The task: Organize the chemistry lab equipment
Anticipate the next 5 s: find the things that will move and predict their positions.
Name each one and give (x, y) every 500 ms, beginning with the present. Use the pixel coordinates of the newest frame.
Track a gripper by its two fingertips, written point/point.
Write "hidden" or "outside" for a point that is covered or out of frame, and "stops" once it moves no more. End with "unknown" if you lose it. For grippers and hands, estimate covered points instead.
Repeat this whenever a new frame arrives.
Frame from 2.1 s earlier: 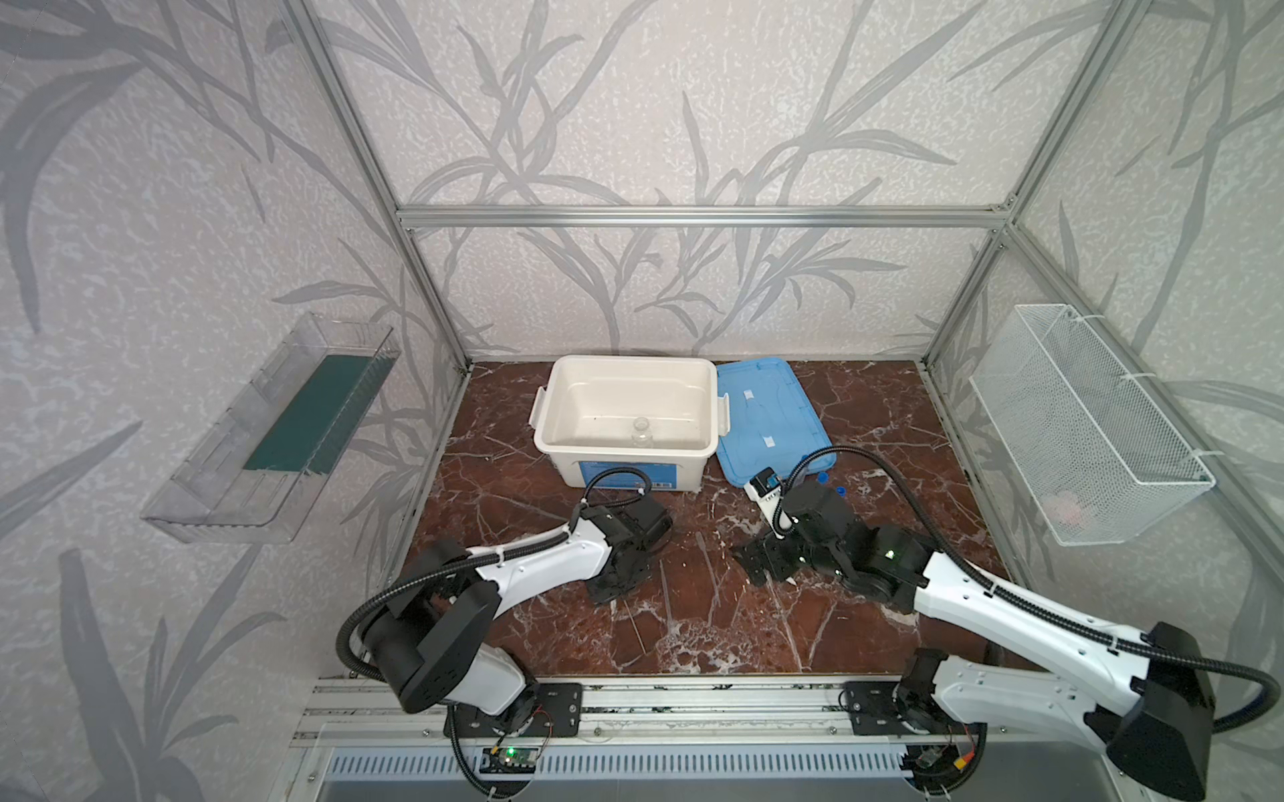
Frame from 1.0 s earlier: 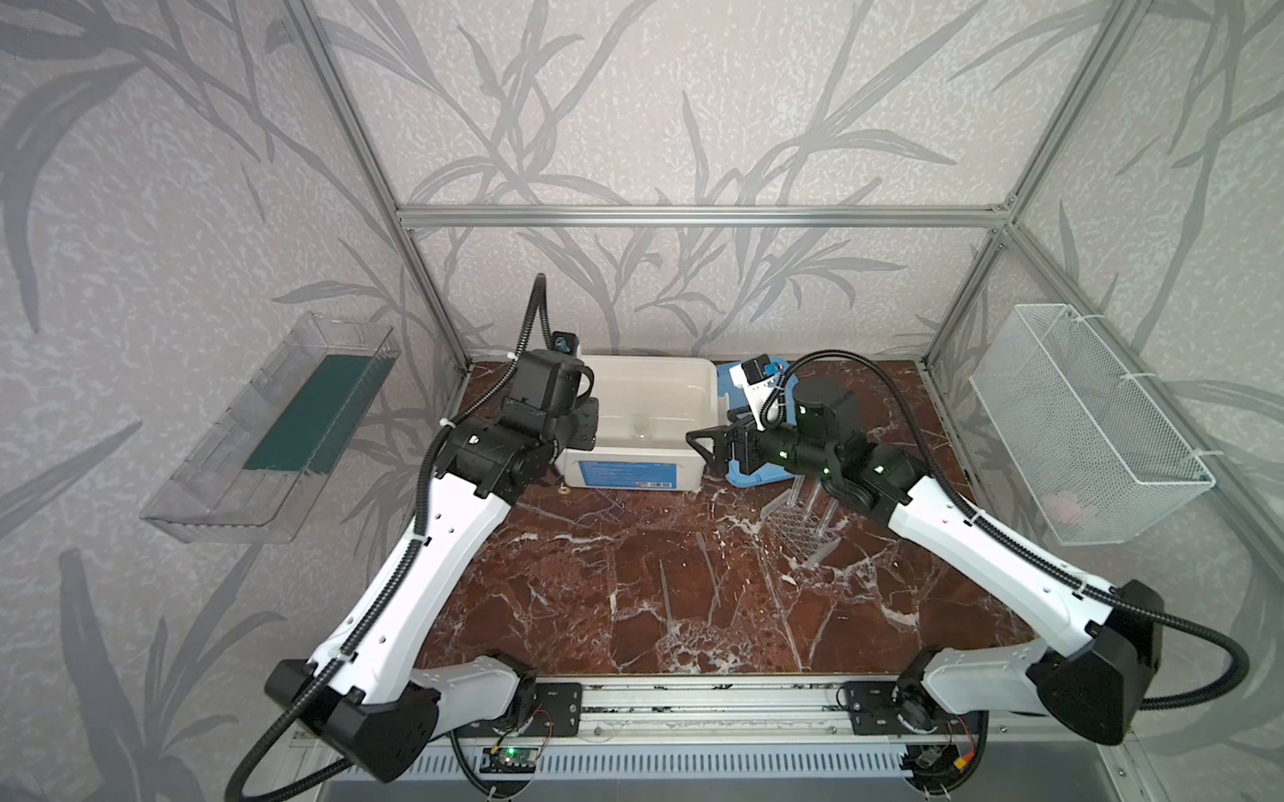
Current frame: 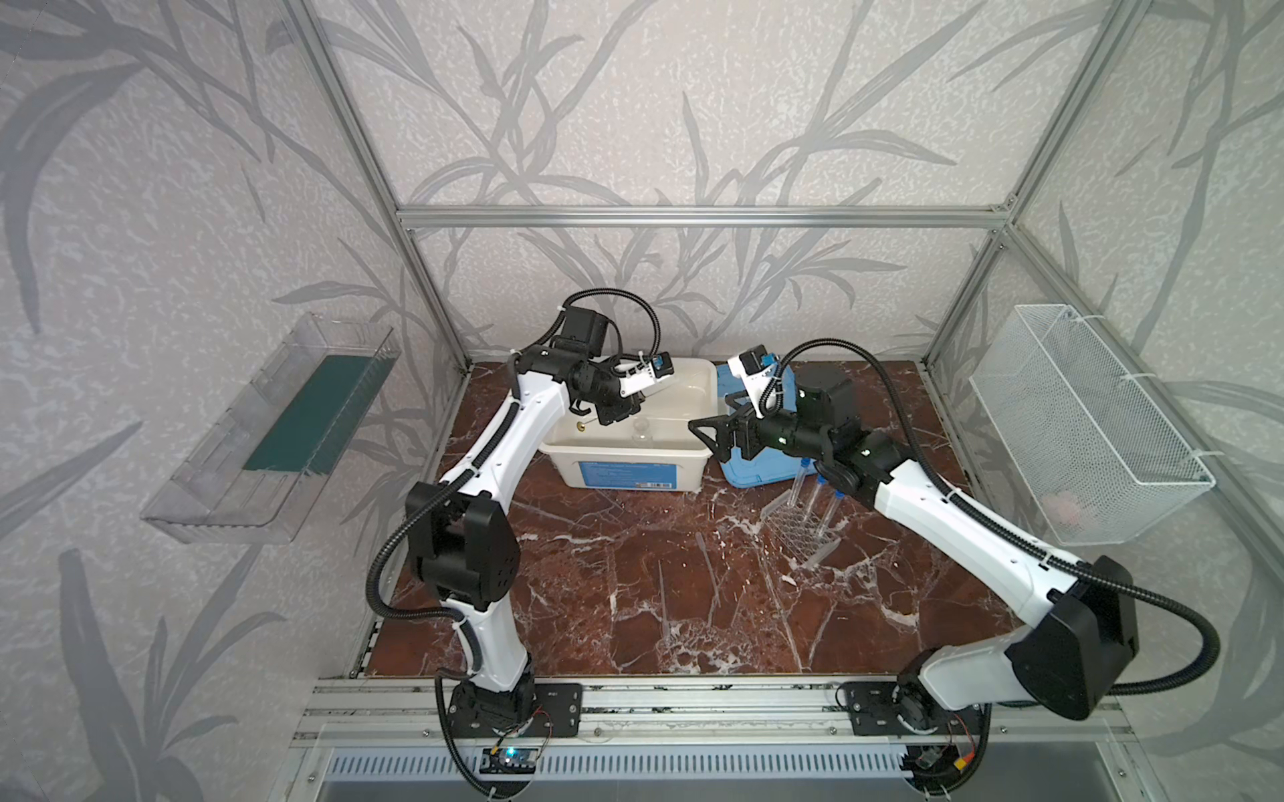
robot's left gripper: (645, 399)/(645, 399) (640, 433)/(640, 433) (643, 438)/(643, 438) (647, 451)/(647, 451) (643, 460)/(643, 460) (640, 458)/(641, 464) (637, 423)/(639, 446) (620, 370)/(636, 416) (605, 368)/(655, 390) (582, 494)/(635, 495) (584, 554)/(633, 546)
robot's right gripper: (691, 425)/(723, 400) (694, 425)/(727, 401) (687, 426)/(718, 404) (685, 434)/(715, 414) (685, 435)/(715, 414) (687, 434)/(718, 413) (690, 431)/(722, 410) (701, 426)/(736, 403) (717, 453)/(750, 428) (716, 535)/(743, 491) (721, 548)/(747, 504)

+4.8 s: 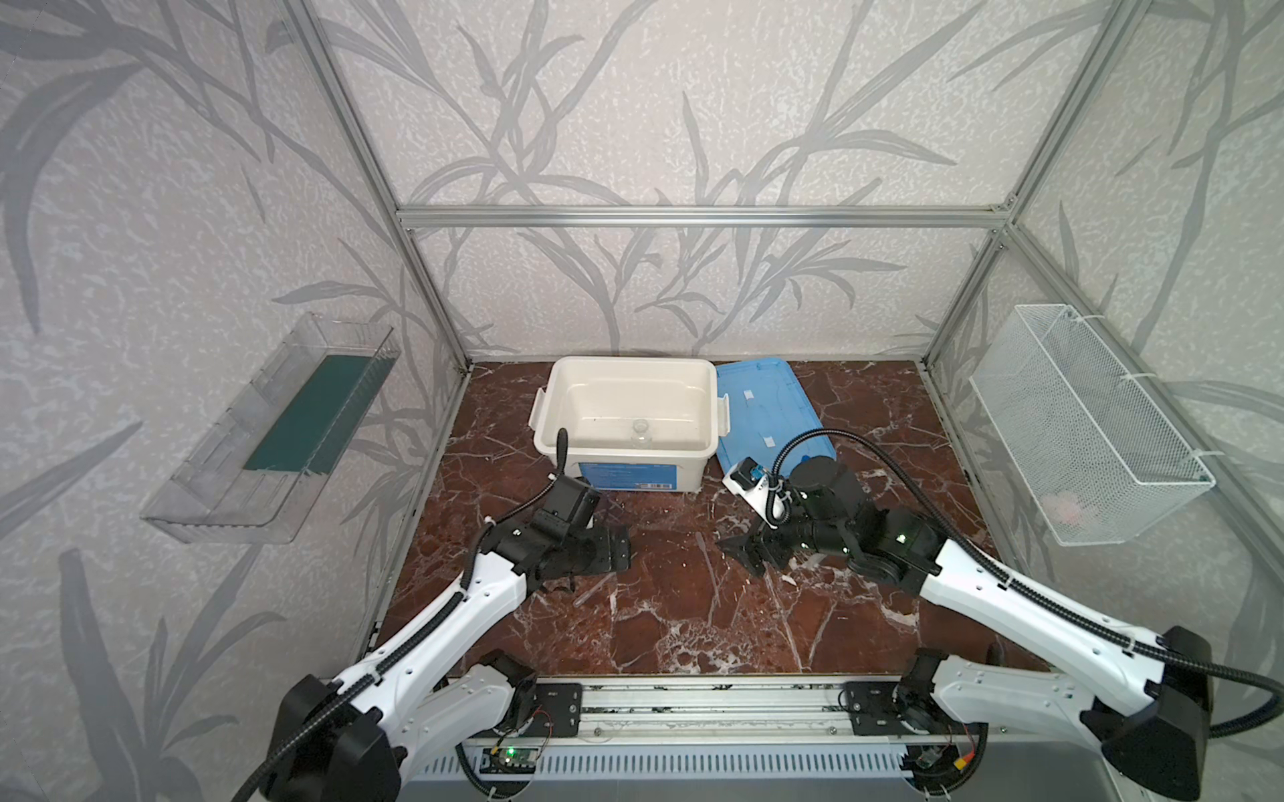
robot's left gripper: (582, 556)/(631, 548) (580, 559)/(627, 548) (576, 568)/(623, 556) (597, 587)/(628, 581) (626, 594)/(633, 593) (633, 595)/(633, 595) (647, 547)/(647, 547) (660, 452)/(660, 452) (682, 411)/(682, 411) (694, 419)/(694, 419) (691, 433)/(691, 433)
robot's right gripper: (717, 546)/(744, 502) (726, 550)/(753, 506) (730, 550)/(758, 505) (729, 550)/(756, 507) (728, 551)/(756, 508) (714, 555)/(741, 511) (706, 544)/(734, 502) (697, 472)/(731, 443) (712, 420)/(751, 407) stops

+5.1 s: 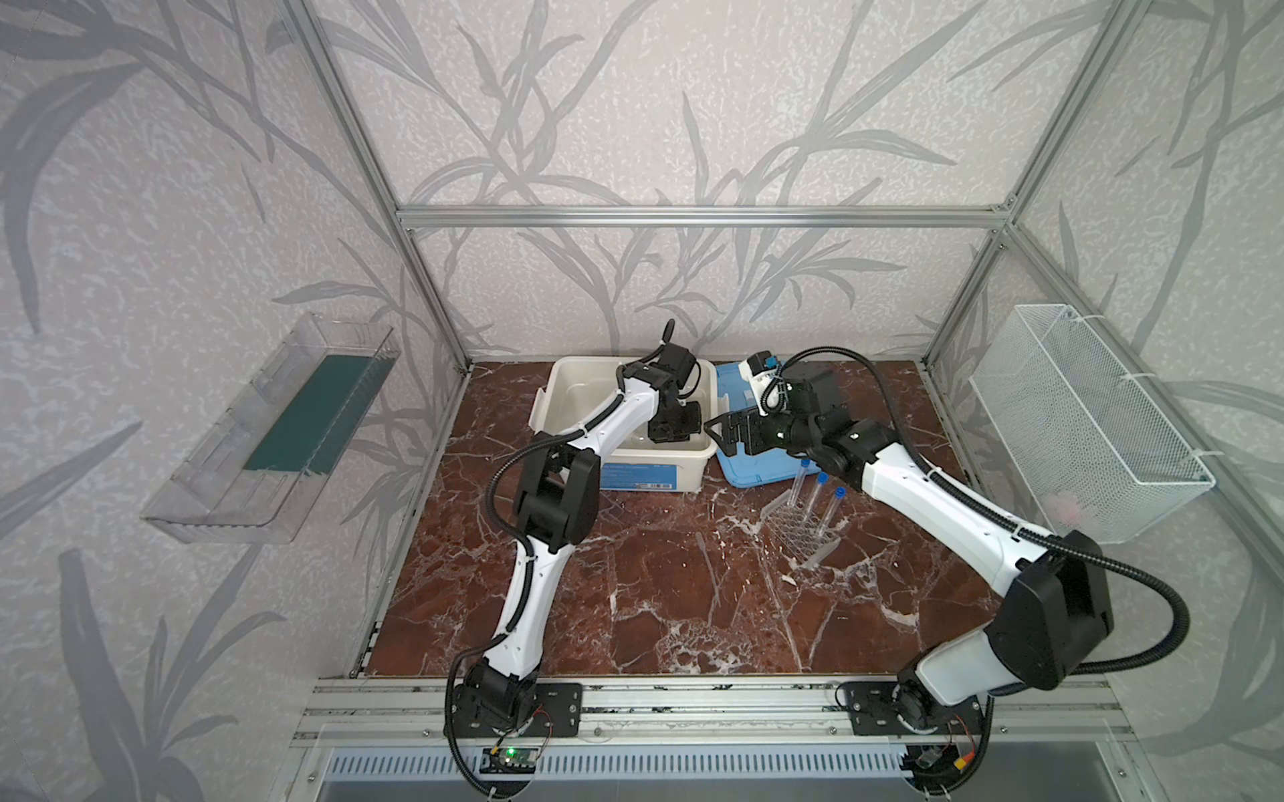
robot's left gripper: (691, 437)/(691, 437) (688, 442)/(692, 441) (678, 442)/(694, 439) (659, 397)/(701, 390) (656, 425)/(707, 421) (644, 521)/(690, 511) (679, 535)/(706, 524) (691, 539)/(707, 528) (696, 549)/(710, 540) stops
robot's right gripper: (706, 426)/(744, 414) (707, 431)/(745, 420) (710, 431)/(748, 419) (725, 426)/(764, 412) (747, 451)/(784, 428) (753, 504)/(786, 474) (752, 518)/(784, 490) stops

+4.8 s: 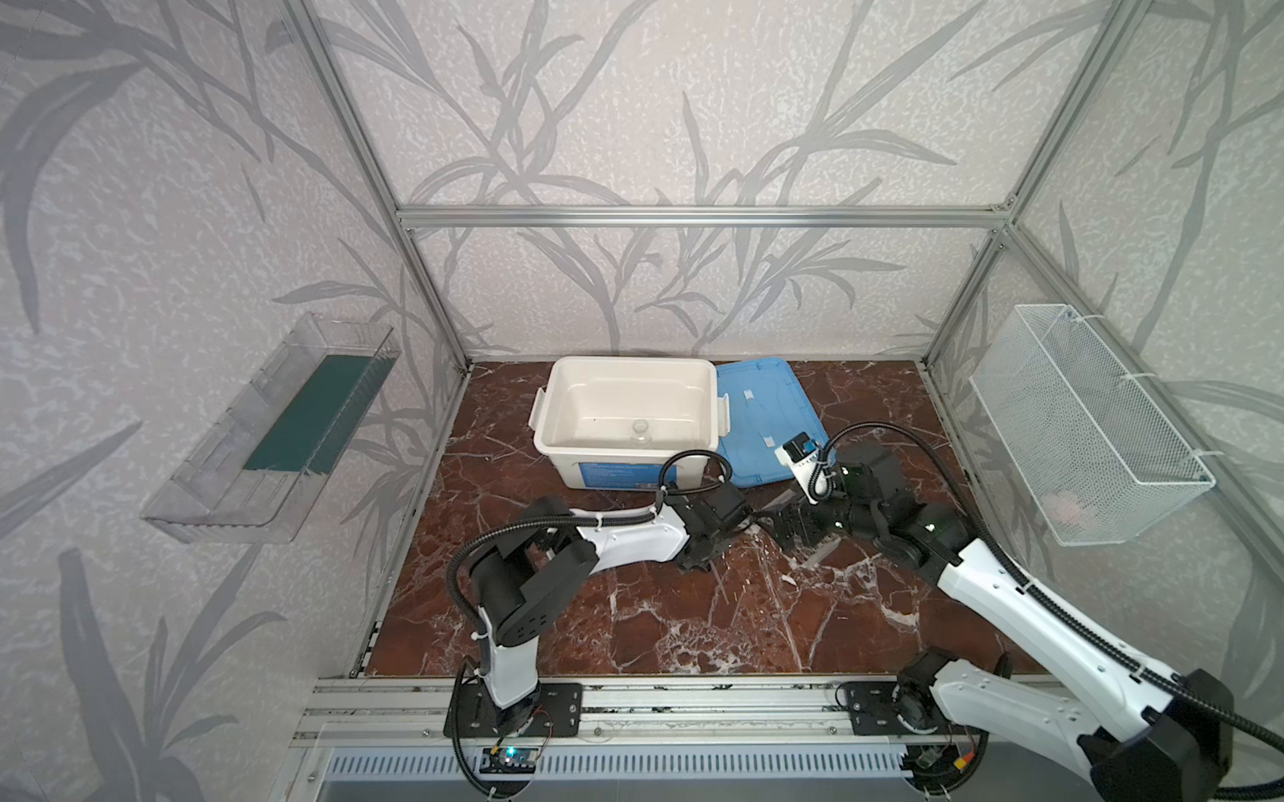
robot's left gripper: (701, 548)/(707, 545) (699, 547)/(703, 544) (698, 535)/(702, 533) (679, 486)/(684, 485) (658, 413)/(664, 411) (682, 393)/(688, 392) (694, 396)/(700, 395) (697, 409)/(704, 408) (698, 411)/(707, 408) (694, 422)/(705, 419) (684, 433)/(706, 428)
robot's right gripper: (754, 517)/(788, 489) (753, 516)/(787, 488) (756, 503)/(792, 476) (743, 495)/(770, 461) (728, 439)/(763, 415) (714, 419)/(750, 403) (719, 415)/(754, 402) (715, 419)/(747, 403) stops

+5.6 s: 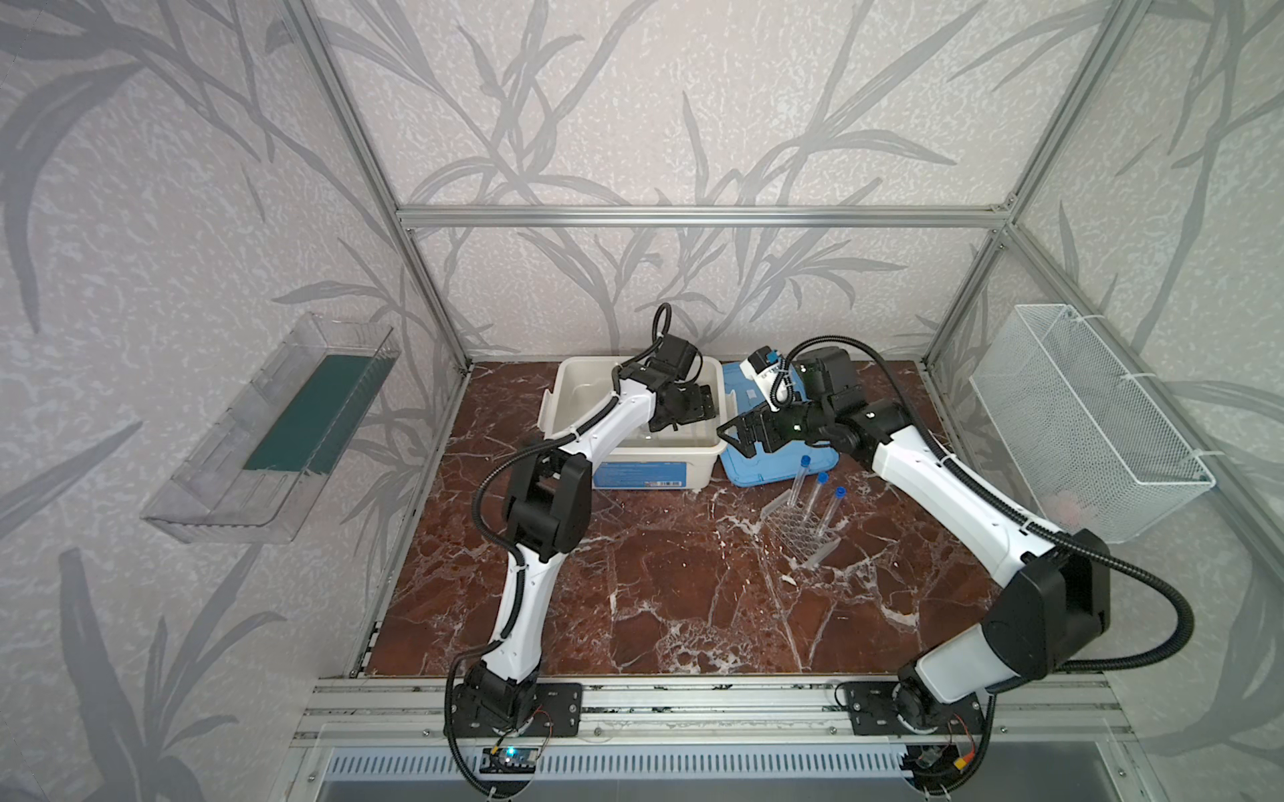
blue plastic lid: (772, 419) (772, 419) (772, 419) (772, 419) (772, 419) (772, 419) (772, 419) (776, 419) (796, 395) (817, 361) (827, 321)
robot's left gripper: (673, 419)/(711, 410) (663, 399)/(707, 388) (679, 415)/(720, 400) (715, 451)/(755, 439) (728, 457)/(766, 444) (731, 459)/(768, 447) (733, 461)/(770, 448) (734, 461)/(771, 447) (733, 464)/(769, 451) (727, 457)/(767, 449) (706, 409)/(742, 407)
robot's right gripper: (719, 431)/(751, 412) (750, 403)/(787, 391) (798, 394)/(838, 393) (812, 416)/(834, 416) (816, 431)/(831, 431) (819, 432)/(829, 431) (822, 439)/(830, 438) (831, 442)/(832, 442) (856, 416)/(856, 416) (890, 391)/(890, 391) (909, 372)/(909, 372)

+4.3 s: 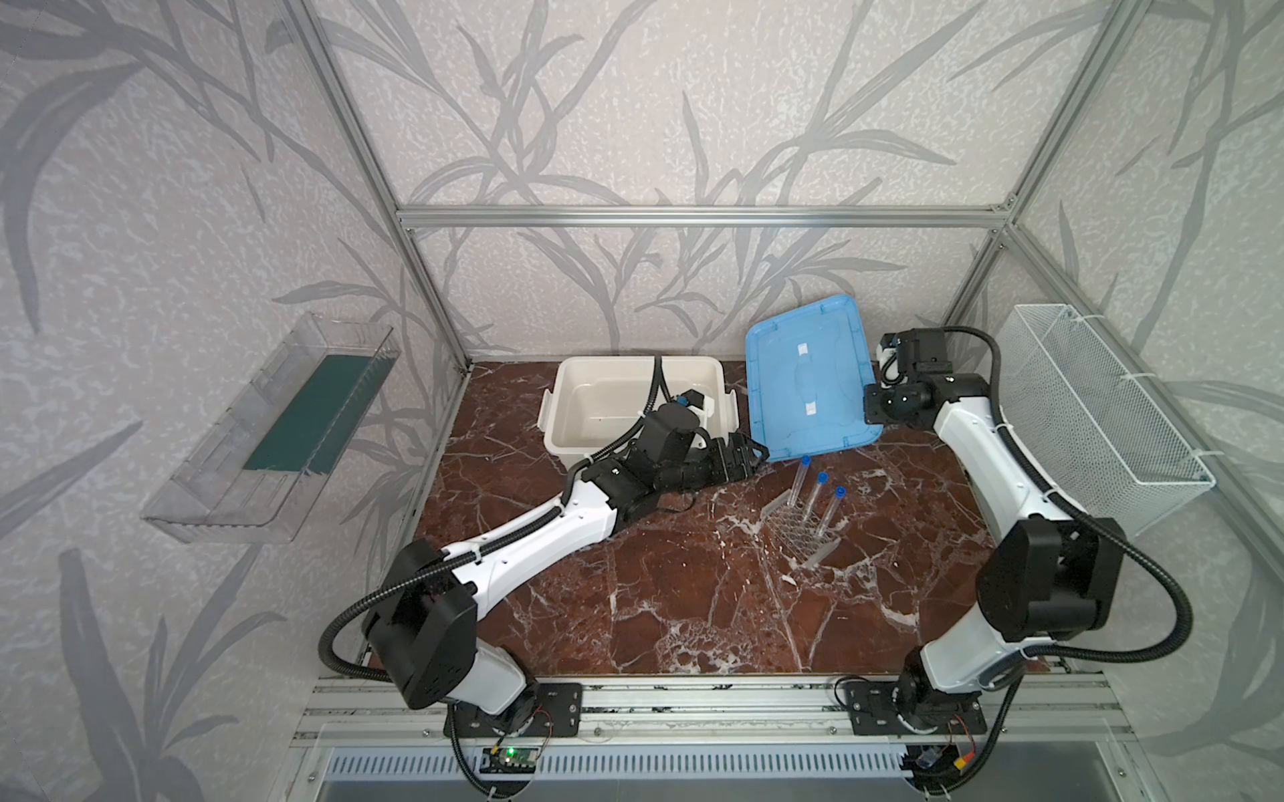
blue plastic lid: (813, 377) (823, 337) (817, 319) (786, 331) (751, 331) (708, 331) (664, 331) (653, 380) (652, 405) (656, 415) (656, 419)
robot's left gripper: (729, 465)/(768, 453) (717, 426)/(754, 421) (715, 384)/(748, 388) (719, 378)/(742, 382) (710, 381)/(717, 382) (640, 378)/(647, 380) (597, 388)/(603, 393) (614, 415)/(618, 420) (628, 429)/(635, 439) (628, 428)/(653, 457) (623, 456)/(657, 484)
robot's right gripper: (876, 404)/(876, 404) (904, 379)/(904, 379) (893, 380)/(893, 380) (855, 390)/(855, 390) (826, 390)/(827, 390) (768, 360)/(805, 363) (749, 285)/(783, 295) (711, 320)/(746, 331) (712, 376)/(736, 387) (721, 392)/(742, 403) (723, 406)/(745, 417)

